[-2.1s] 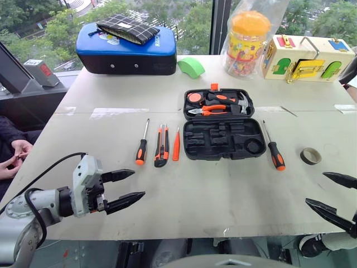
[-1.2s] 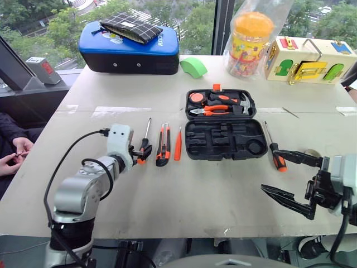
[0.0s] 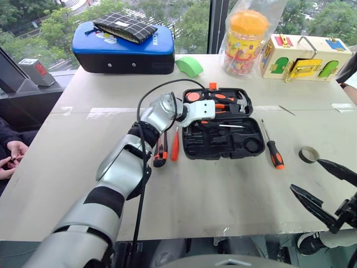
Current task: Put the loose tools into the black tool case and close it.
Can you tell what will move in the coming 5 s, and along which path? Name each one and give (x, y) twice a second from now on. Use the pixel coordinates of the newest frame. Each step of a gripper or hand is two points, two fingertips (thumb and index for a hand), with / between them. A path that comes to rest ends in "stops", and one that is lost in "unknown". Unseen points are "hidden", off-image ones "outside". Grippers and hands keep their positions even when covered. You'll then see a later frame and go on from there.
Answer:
black and orange flathead screwdriver: (212, 125) (210, 123) (209, 123) (208, 122) (204, 121) (206, 122) (206, 121) (205, 122) (203, 123) (203, 126) (201, 128)
black and orange Phillips screwdriver: (273, 149) (273, 149) (274, 149) (273, 149) (271, 148) (273, 148) (289, 132) (264, 130) (239, 127) (228, 132) (226, 136)
black tool case: (221, 125) (221, 123) (220, 122) (219, 122) (216, 121) (218, 121) (218, 121) (217, 121) (216, 122) (215, 125) (214, 127)
left gripper: (209, 123)/(209, 127) (208, 120)/(209, 124) (208, 118)/(210, 123) (207, 116)/(210, 120) (198, 117)/(203, 127) (191, 142)/(196, 168) (187, 146)/(197, 171) (169, 148)/(182, 171) (151, 149)/(167, 171) (146, 148)/(162, 170) (149, 147)/(165, 169)
right gripper: (317, 160)/(290, 186) (312, 151)/(286, 177) (303, 141)/(279, 169) (295, 134)/(271, 161) (291, 137)/(265, 155) (285, 142)/(270, 155) (291, 127)/(284, 129) (267, 125)/(263, 129) (243, 124)/(242, 129) (231, 126)/(231, 131) (224, 128)/(223, 134)
human hand on the left: (11, 157)/(17, 167) (13, 157)/(18, 167) (14, 156)/(20, 166) (15, 157)/(20, 167) (11, 160)/(17, 169) (14, 159)/(19, 168) (15, 160)/(20, 169) (13, 161)/(17, 170) (10, 162)/(15, 172) (8, 163)/(13, 173) (6, 165)/(11, 175)
human hand on the right: (14, 157)/(20, 157) (16, 156)/(21, 157) (17, 156)/(23, 156) (17, 156)/(23, 157) (14, 159)/(19, 160) (16, 158)/(22, 159) (18, 158)/(23, 159) (15, 160)/(21, 161) (13, 161)/(18, 162) (11, 162)/(16, 163) (9, 164)/(15, 165)

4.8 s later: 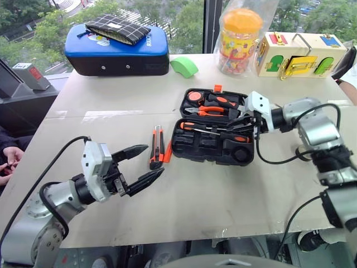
black and orange flathead screwdriver: (202, 127) (201, 129) (204, 128) (206, 127) (206, 127) (214, 129) (219, 130) stops
black and orange Phillips screwdriver: (226, 136) (225, 137) (229, 136) (230, 136) (230, 136) (239, 137) (244, 137) stops
orange tester pen: (170, 148) (169, 149) (172, 147) (173, 146) (174, 146) (178, 144) stops
orange and black utility knife: (157, 148) (156, 149) (160, 147) (161, 146) (161, 146) (165, 145) (166, 145) (165, 145) stops
roll of black tape: (305, 152) hidden (309, 155) (309, 155) (310, 155) (314, 158) (316, 159) (314, 158) (313, 157) (314, 158) hidden
black tool case: (214, 127) (213, 128) (217, 128) (218, 127) (219, 127) (228, 129) (233, 129) stops
left gripper: (148, 146)/(165, 168) (149, 148)/(165, 170) (141, 145)/(163, 154) (144, 138)/(167, 143) (155, 137)/(173, 142) (168, 139)/(185, 145) (175, 138)/(192, 143) (176, 141)/(187, 143) (171, 140)/(180, 142) (172, 127)/(179, 129) (177, 131)/(184, 134)
right gripper: (227, 125)/(226, 131) (219, 134)/(219, 138) (225, 137)/(222, 164) (232, 143)/(225, 177) (235, 146)/(227, 179) (238, 146)/(227, 177) (240, 146)/(229, 177) (240, 144)/(230, 176) (239, 144)/(229, 177) (245, 145)/(235, 177) (251, 146)/(238, 177)
human hand on the left: (7, 164)/(12, 174) (4, 166)/(10, 176) (12, 161)/(17, 170) (14, 159)/(19, 168) (14, 158)/(19, 168) (19, 153)/(24, 163) (22, 151)/(27, 161) (20, 153)/(25, 163) stops
human hand on the right: (11, 163)/(16, 164) (8, 165)/(13, 166) (15, 159)/(20, 160) (16, 157)/(22, 158) (17, 156)/(22, 157) (22, 152)/(28, 153) (24, 150)/(30, 151) (22, 152)/(28, 153) stops

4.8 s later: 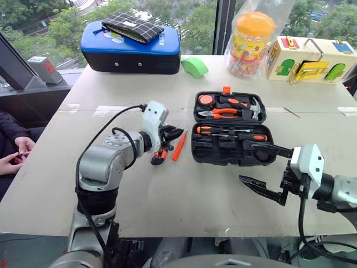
black and orange flathead screwdriver: (218, 131) (218, 131) (219, 131) (220, 130) (220, 130) (220, 128) (218, 126) (216, 125) (215, 125) stops
black and orange Phillips screwdriver: (243, 137) (244, 137) (244, 137) (244, 136) (245, 136) (244, 135) (242, 134) (240, 133) (238, 133) stops
orange tester pen: (180, 146) (181, 144) (187, 142) (202, 141) (218, 139) (219, 137) (217, 132) (222, 127) (217, 128) (211, 130) (209, 131)
black tool case: (232, 129) (232, 129) (233, 129) (233, 129) (234, 128) (232, 127) (231, 126) (229, 125) (227, 125) stops
left gripper: (176, 127)/(184, 130) (177, 139)/(184, 141) (181, 144)/(187, 146) (197, 140)/(200, 145) (212, 137)/(213, 143) (214, 134)/(215, 141) (212, 129)/(213, 136) (216, 123)/(216, 131) (211, 125)/(211, 132) (206, 127)/(206, 134) (203, 128)/(204, 135)
right gripper: (250, 146)/(239, 176) (251, 147)/(238, 179) (256, 149)/(242, 181) (277, 149)/(259, 180) (297, 150)/(277, 179) (298, 150)/(277, 179) (296, 150)/(274, 179) (293, 151)/(272, 181) (292, 154)/(271, 183) (292, 154)/(271, 183) (292, 152)/(270, 180)

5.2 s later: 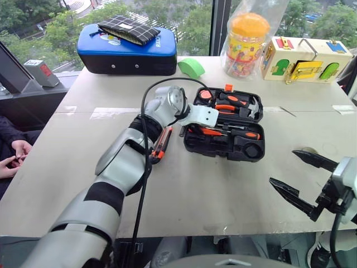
orange tester pen: (208, 131) (209, 134) (208, 135) (208, 135) (210, 135) (213, 135) (213, 135) (212, 135) (210, 138) stops
orange and black utility knife: (162, 144) (162, 144) (162, 144) (161, 144) (163, 144) (165, 139) (194, 124) (216, 143) (218, 151) stops
left gripper: (202, 128)/(203, 135) (215, 125)/(213, 133) (218, 120)/(217, 128) (217, 124)/(216, 130) (166, 118)/(180, 124) (158, 132)/(172, 137) (187, 122)/(194, 134) (207, 139)/(208, 148) (211, 145)/(210, 157) (212, 139)/(214, 146) (212, 138)/(215, 148)
right gripper: (292, 151)/(269, 179) (291, 150)/(268, 177) (288, 150)/(266, 177) (285, 151)/(263, 178) (276, 147)/(256, 176) (273, 146)/(254, 176) (275, 150)/(256, 179) (280, 147)/(260, 175) (281, 147)/(260, 175) (296, 155)/(275, 182) (305, 154)/(282, 176)
human hand on the left: (16, 156)/(21, 166) (16, 156)/(21, 166) (15, 156)/(20, 166) (15, 158)/(20, 167) (18, 155)/(23, 165) (22, 152)/(27, 162) (23, 152)/(27, 162) (20, 153)/(25, 163) (15, 158)/(20, 167) stops
human hand on the right: (18, 155)/(24, 156) (18, 155)/(24, 156) (18, 155)/(24, 156) (18, 156)/(24, 157) (21, 154)/(27, 155) (25, 151)/(30, 152) (26, 151)/(31, 152) (23, 152)/(28, 153) (18, 156)/(23, 157) (20, 156)/(25, 157) (21, 155)/(26, 156)

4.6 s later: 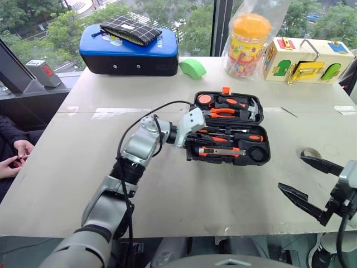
black and orange flathead screwdriver: (216, 130) (216, 130) (216, 130) (215, 129) (213, 129) (214, 129) (216, 129) (215, 129) (214, 129) (211, 129) (207, 129)
black and orange Phillips screwdriver: (239, 137) (239, 137) (239, 137) (238, 137) (237, 136) (238, 136) (240, 137) (239, 136) (238, 136) (235, 135) (232, 135)
orange tester pen: (211, 139) (211, 139) (211, 139) (210, 139) (208, 139) (209, 139) (211, 138) (210, 138) (209, 139) (206, 139) (203, 140)
orange and black utility knife: (219, 151) (219, 151) (219, 151) (218, 151) (216, 152) (217, 151) (220, 151) (219, 151) (217, 151) (214, 152) (212, 152)
roll of black tape: (311, 156) (311, 156) (311, 156) (303, 151) (291, 143) (267, 139) (260, 153) (258, 153) (257, 153) (254, 152) (251, 150)
black tool case: (229, 128) (229, 128) (229, 128) (228, 128) (226, 128) (226, 128) (229, 128) (228, 128) (227, 128) (223, 128) (220, 127)
left gripper: (212, 137)/(215, 143) (212, 138)/(215, 149) (212, 138)/(214, 155) (214, 141)/(217, 160) (208, 147)/(213, 165) (199, 154)/(205, 172) (188, 153)/(195, 172) (182, 145)/(190, 160) (178, 133)/(187, 143) (182, 129)/(188, 135) (187, 124)/(189, 128)
right gripper: (300, 157)/(278, 184) (306, 153)/(282, 174) (312, 149)/(286, 164) (304, 146)/(287, 154) (291, 140)/(279, 147) (266, 138)/(256, 146) (258, 149)/(250, 153) (255, 143)/(247, 151) (253, 132)/(245, 144) (255, 128)/(250, 135) (257, 123)/(254, 127)
human hand on the left: (17, 156)/(22, 166) (17, 156)/(22, 166) (17, 156)/(22, 166) (16, 158)/(21, 168) (13, 160)/(18, 170) (14, 159)/(19, 169) (18, 155)/(23, 165) (17, 156)/(22, 166) (14, 158)/(19, 168) (10, 163)/(14, 173) (5, 168)/(9, 178)
human hand on the right: (21, 155)/(26, 156) (21, 155)/(26, 156) (21, 155)/(26, 156) (19, 157)/(25, 158) (16, 159)/(22, 160) (17, 157)/(22, 159) (21, 154)/(26, 155) (20, 155)/(25, 156) (18, 157)/(23, 158) (13, 162)/(18, 163) (9, 166)/(14, 167)

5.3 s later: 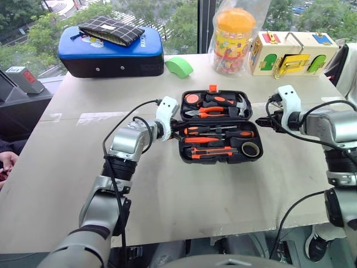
black and orange flathead screwdriver: (206, 130) (206, 130) (201, 137) (192, 149) (188, 154) (187, 154) (188, 153) (188, 153) (190, 141) (191, 134) (193, 134)
black and orange Phillips screwdriver: (230, 135) (231, 135) (227, 142) (220, 153) (216, 159) (216, 159) (215, 158) (215, 158) (217, 145) (218, 138) (219, 139)
orange tester pen: (202, 140) (202, 141) (197, 149) (189, 162) (184, 168) (184, 168) (184, 166) (184, 166) (186, 153) (187, 145) (189, 146)
orange and black utility knife: (210, 152) (211, 152) (206, 161) (198, 176) (194, 183) (193, 182) (193, 181) (193, 181) (195, 167) (196, 159) (197, 159)
roll of black tape: (250, 150) (251, 150) (247, 158) (241, 171) (238, 177) (237, 177) (236, 176) (236, 176) (236, 162) (237, 155) (237, 156)
black tool case: (219, 127) (219, 128) (215, 135) (207, 147) (203, 152) (202, 152) (202, 151) (202, 151) (204, 134) (205, 125) (206, 127)
left gripper: (189, 122)/(190, 125) (189, 123)/(190, 125) (178, 125)/(183, 128) (159, 127)/(170, 131) (159, 124)/(166, 127) (164, 121)/(166, 124) (164, 122)/(166, 125) (164, 122)/(166, 125) (164, 108)/(167, 111) (150, 116)/(157, 126) (142, 128)/(154, 142)
right gripper: (258, 119)/(255, 122) (251, 123)/(249, 127) (248, 129)/(245, 132) (246, 135)/(241, 138) (240, 124)/(237, 127) (234, 116)/(231, 119) (230, 117)/(228, 121) (232, 117)/(229, 120) (237, 104)/(235, 107) (254, 120)/(248, 131) (264, 137)/(254, 153)

